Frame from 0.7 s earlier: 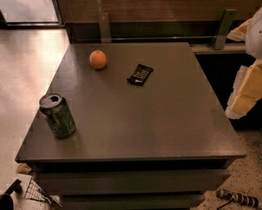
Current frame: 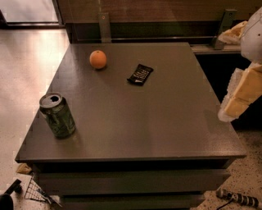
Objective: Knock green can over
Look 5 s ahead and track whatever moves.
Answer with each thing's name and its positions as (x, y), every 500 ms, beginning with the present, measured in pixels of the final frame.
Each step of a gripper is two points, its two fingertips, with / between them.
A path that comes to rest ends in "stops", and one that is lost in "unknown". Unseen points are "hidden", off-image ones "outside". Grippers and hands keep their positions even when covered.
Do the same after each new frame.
robot gripper: (219, 38)/(221, 118) (190, 51)/(191, 126) (168, 57)/(164, 130) (153, 60)/(141, 131) (144, 60)/(128, 130) (127, 63)/(106, 131) (105, 75)/(80, 140) (88, 86)/(61, 149) (78, 90)/(51, 149) (65, 96)/(44, 141) (55, 103)/(44, 132)

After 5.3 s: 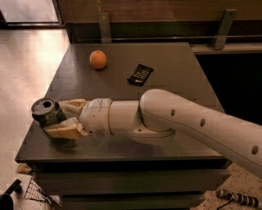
green can: (52, 120) (51, 121) (50, 119) (37, 104) (33, 88) (43, 87) (61, 94) (75, 106) (89, 119) (85, 121) (85, 119)
robot gripper: (53, 105)/(44, 129) (52, 106)/(43, 130) (50, 105)/(42, 129) (35, 90)/(29, 115) (29, 77)/(26, 101) (40, 77)/(37, 100) (58, 83)/(54, 107) (72, 98)/(69, 119) (86, 113)/(84, 132) (82, 116)/(79, 134) (82, 114)/(80, 132)

